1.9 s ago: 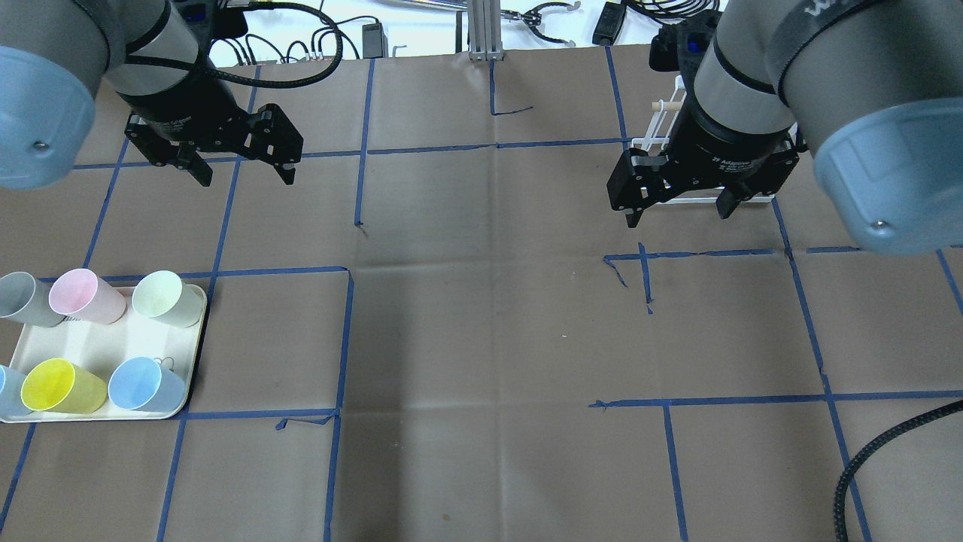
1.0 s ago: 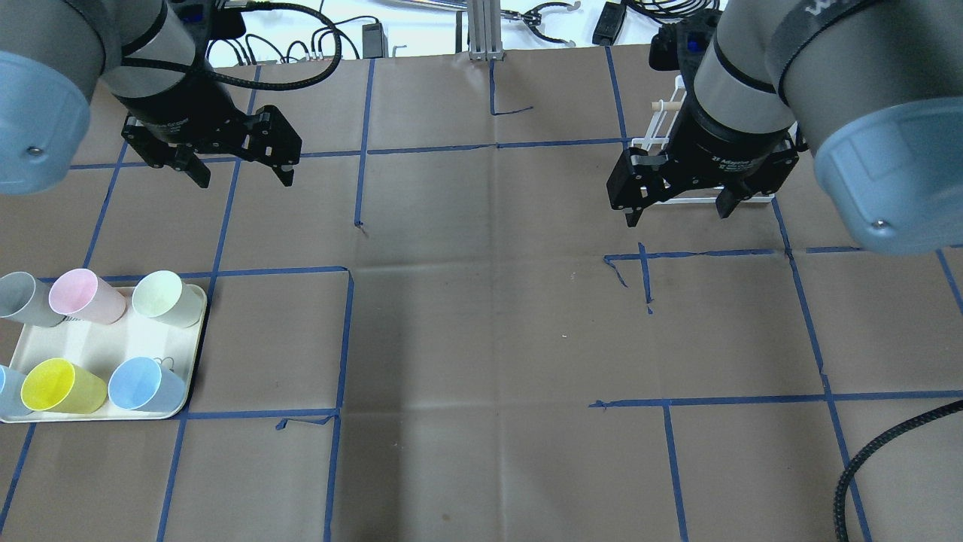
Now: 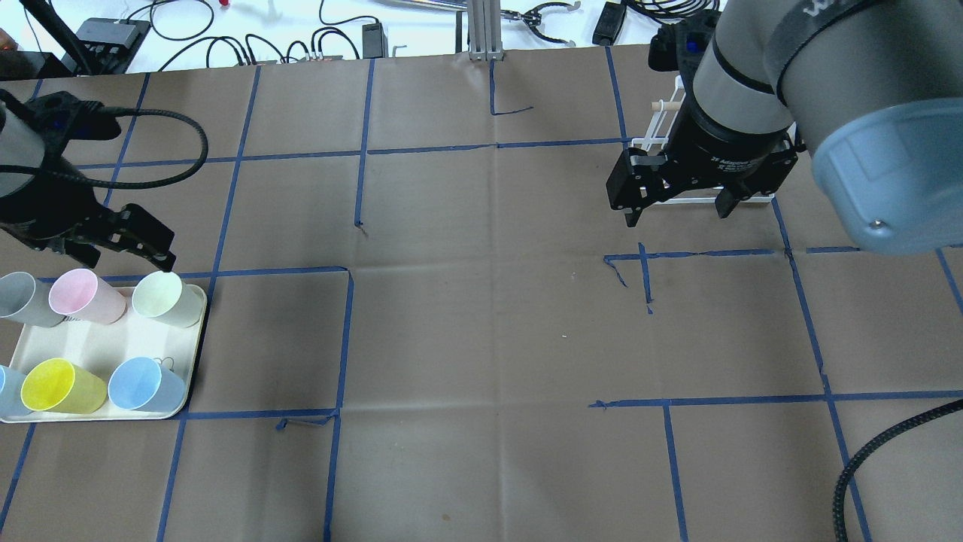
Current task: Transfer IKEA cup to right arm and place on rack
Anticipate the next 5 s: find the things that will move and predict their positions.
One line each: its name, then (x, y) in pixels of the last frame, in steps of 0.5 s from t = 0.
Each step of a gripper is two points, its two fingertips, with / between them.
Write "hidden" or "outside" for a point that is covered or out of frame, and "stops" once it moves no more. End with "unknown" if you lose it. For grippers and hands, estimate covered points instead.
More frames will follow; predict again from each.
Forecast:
pale white cup: (169, 300) (169, 300) (169, 300) (169, 300) (168, 302) (164, 301) (161, 300) (132, 269) (103, 210) (123, 149) (207, 100)
robot's left gripper: (98, 261)/(169, 264) (60, 284)/(127, 284) (101, 279)/(161, 278) (134, 287)/(188, 285) (154, 300)/(206, 297) (158, 302)/(205, 299) (175, 299)/(184, 298) (152, 269)/(153, 269) (105, 194)/(107, 194) (138, 130)/(140, 130) (224, 87)/(226, 87)
robot's right gripper: (631, 219)/(714, 212) (631, 219)/(714, 212) (631, 219)/(714, 212) (631, 219)/(714, 212) (631, 219)/(714, 212) (631, 219)/(714, 212) (631, 219)/(714, 212) (631, 218)/(713, 211) (631, 218)/(713, 211) (629, 214)/(712, 207) (621, 167)/(703, 161)

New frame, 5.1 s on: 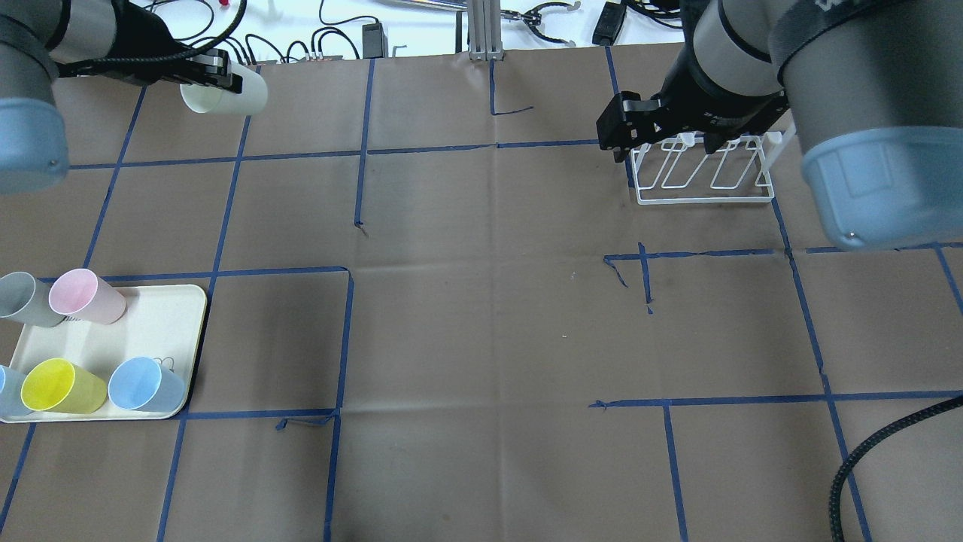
pale white cup: (224, 90) (303, 78) (380, 94) (429, 114) (459, 125) (469, 130) (476, 132) stops
robot's left gripper: (239, 83)/(240, 83) (312, 72)/(314, 72) (396, 110)/(398, 111) (450, 132)/(452, 132) (468, 139)/(469, 139) (482, 147)/(483, 147) stops
robot's right gripper: (618, 155)/(700, 148) (558, 137)/(628, 139) (517, 127)/(570, 166) (517, 108)/(536, 175) (519, 112)/(530, 180) (512, 110)/(523, 176) (509, 99)/(516, 166) (503, 102)/(510, 169) (483, 102)/(492, 168) stops

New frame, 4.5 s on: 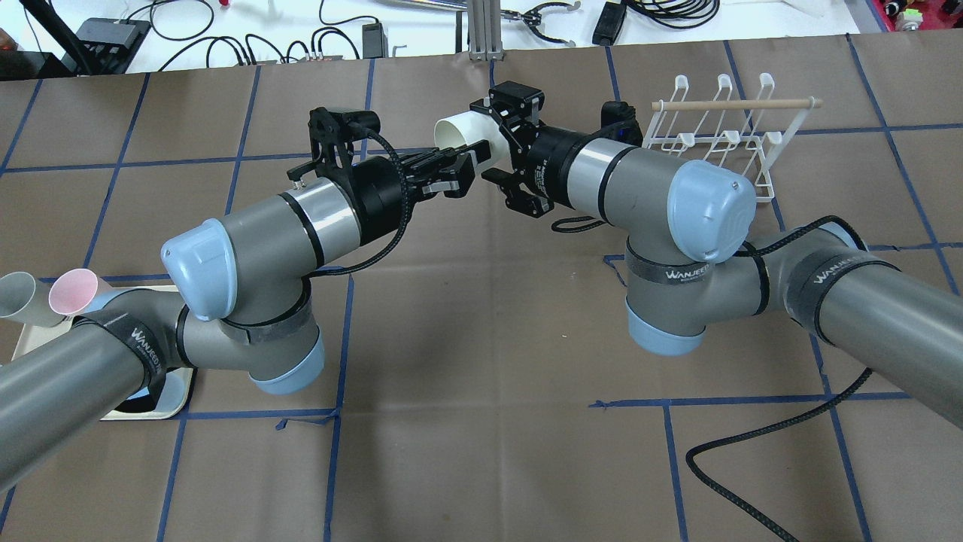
pale white cup: (476, 135) (476, 135) (476, 134) (474, 135) (474, 133) (483, 124) (492, 114) (515, 100) (573, 75) (631, 51) (682, 12)
robot's left gripper: (487, 147)/(488, 147) (486, 146)/(488, 146) (486, 145)/(487, 145) (486, 144)/(487, 144) (484, 140)/(487, 140) (467, 135)/(498, 140) (444, 138)/(491, 145) (403, 156)/(452, 160) (360, 154)/(412, 143) (297, 160)/(357, 135) (228, 185)/(303, 167)
robot's right gripper: (476, 108)/(486, 170) (478, 103)/(487, 164) (479, 100)/(488, 160) (477, 105)/(484, 155) (475, 106)/(483, 155) (476, 105)/(483, 154) (479, 102)/(486, 151) (526, 58)/(534, 106) (562, 47)/(589, 78) (610, 36)/(652, 41) (664, 3)/outside

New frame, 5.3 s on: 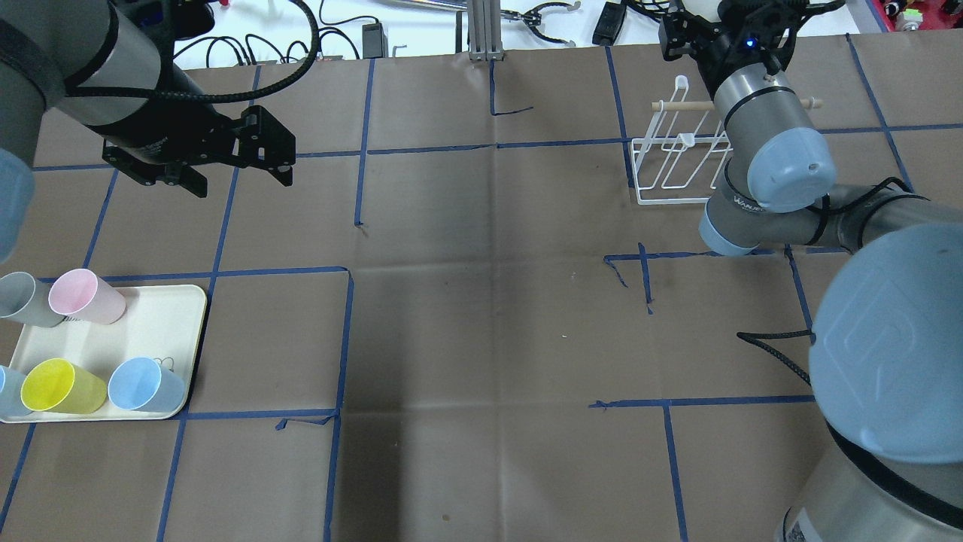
pale white cup: (700, 9) (704, 20) (703, 24) (696, 36) (688, 52) (681, 72) (674, 100) stops
robot's left gripper: (210, 189)/(288, 179) (212, 197)/(290, 194) (202, 206)/(281, 205) (197, 221)/(275, 219) (137, 284)/(214, 285) (75, 360)/(147, 360) (60, 353)/(129, 353) (89, 351)/(153, 345) (127, 369)/(186, 362) (134, 378)/(193, 372) (138, 384)/(185, 378)
robot's right gripper: outside (681, 16)/(725, 12) (680, 19)/(723, 16) (672, 31)/(714, 27) (667, 43)/(708, 40) (664, 49)/(706, 46) (657, 53)/(712, 50) (659, 37)/(716, 33) (632, 10)/(692, 4) (586, 9)/(636, 23) (547, 29)/(584, 65)

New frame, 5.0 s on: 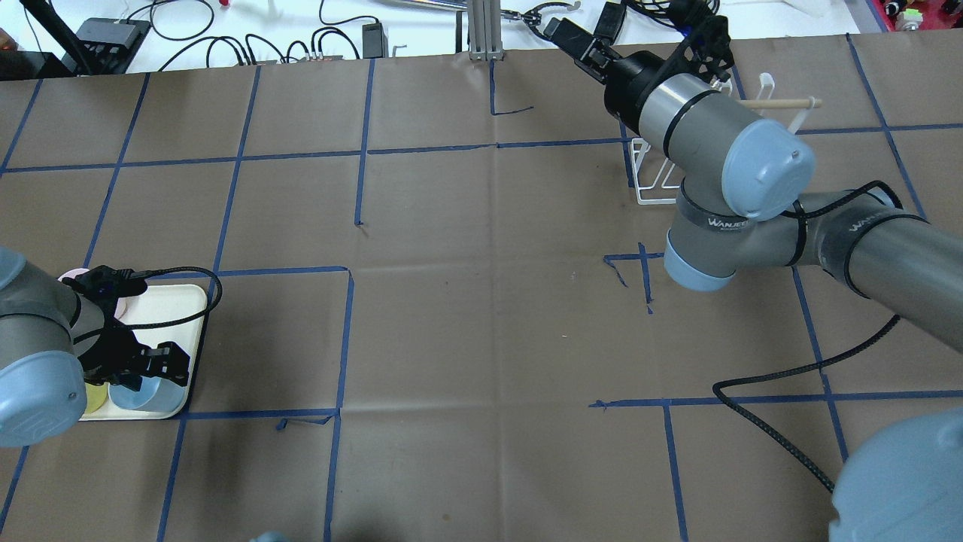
light blue cup: (146, 385) (145, 387) (127, 373) (71, 298) (41, 216) (116, 118) (225, 70) (294, 74) (360, 79) (408, 100) (443, 115)
robot's left gripper: (136, 383)/(186, 378) (162, 383)/(167, 382) (146, 365)/(148, 365) (78, 302)/(79, 302) (32, 203)/(34, 203) (129, 105)/(131, 105) (242, 62)/(243, 62) (314, 60)/(315, 60) (368, 99)/(369, 100) (415, 117)/(416, 117) (455, 133)/(456, 134)
robot's right gripper: (550, 27)/(589, 61) (513, 37)/(530, 94) (499, 39)/(508, 102) (497, 56)/(506, 117) stops

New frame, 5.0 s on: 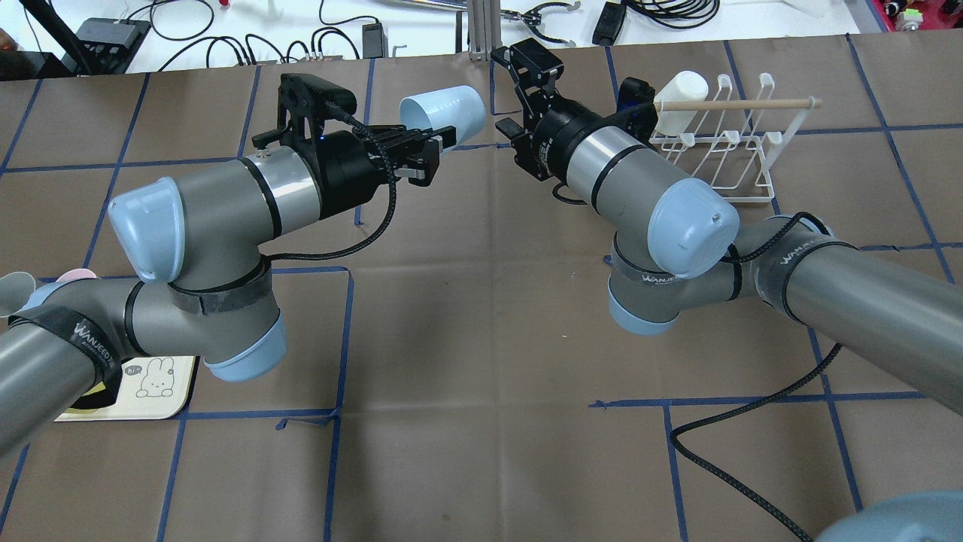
light blue cup: (442, 114) (450, 118) (451, 113) (453, 113) (454, 114) (456, 114) (457, 116) (456, 114) (456, 113) (457, 113) (509, 80)
robot's left gripper: (453, 133)/(455, 133) (461, 137)/(462, 137) (462, 130)/(463, 130) (463, 127)/(464, 127) (465, 127)/(466, 127) (469, 128)/(470, 128) (471, 128)/(472, 128) (471, 127)/(472, 127) (458, 116)/(482, 120) (432, 110)/(481, 119) (365, 110)/(406, 116)
robot's right gripper: (498, 54)/(501, 119) (494, 61)/(495, 126) (492, 68)/(490, 133) (474, 73)/(474, 138) (466, 67)/(467, 133) (465, 70)/(466, 131) (464, 71)/(465, 128) (460, 75)/(461, 118) (460, 75)/(461, 117) (461, 73)/(462, 115) (507, 36)/(507, 79)

